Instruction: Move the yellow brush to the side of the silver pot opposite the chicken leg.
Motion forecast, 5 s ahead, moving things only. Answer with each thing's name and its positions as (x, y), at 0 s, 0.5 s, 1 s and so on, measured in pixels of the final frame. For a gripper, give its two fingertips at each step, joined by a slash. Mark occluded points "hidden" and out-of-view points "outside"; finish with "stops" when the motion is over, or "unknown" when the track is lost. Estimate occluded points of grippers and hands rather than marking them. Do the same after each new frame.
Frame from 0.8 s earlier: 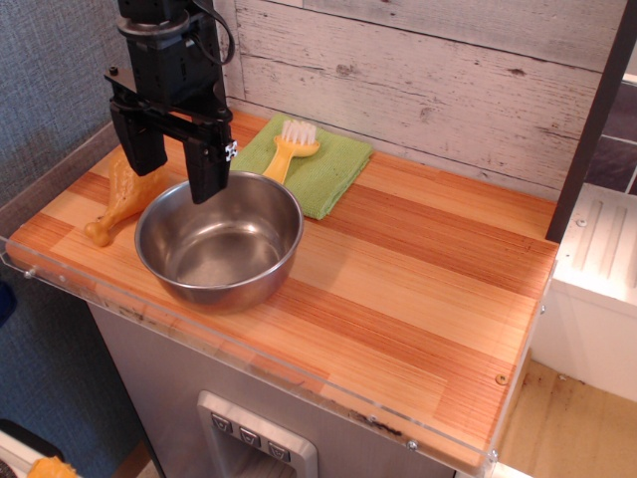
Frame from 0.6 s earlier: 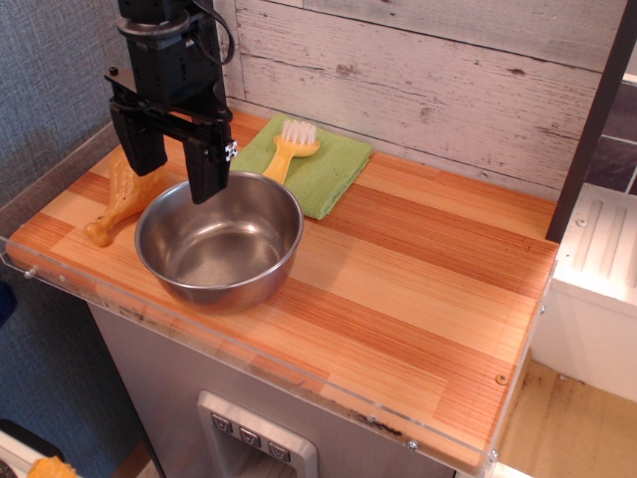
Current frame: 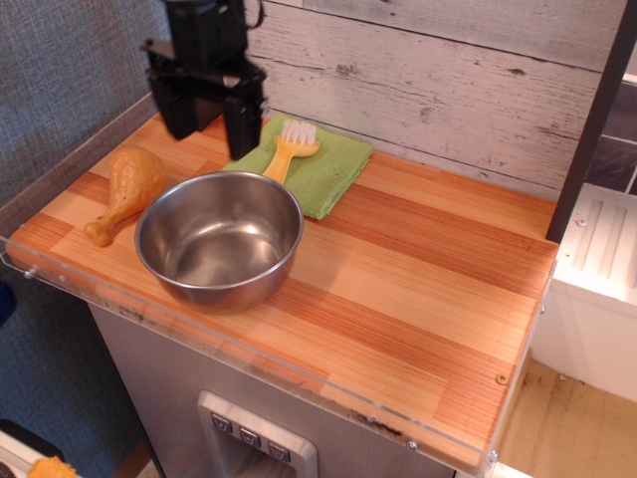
yellow brush with white bristles: (285, 156) (285, 156) (285, 156) (284, 157) (283, 157) (283, 160) (279, 122) (329, 136) (377, 216) (395, 283) (392, 302)
black robot gripper: (183, 134)/(243, 155) (225, 139)/(283, 158) (237, 150)/(293, 169) (249, 157)/(293, 174) (260, 162)/(288, 174) (263, 166)/(286, 175) (257, 128)/(282, 136) (309, 142)/(335, 151) (358, 219)/(387, 232) (376, 287)/(406, 301) (342, 277)/(383, 298)

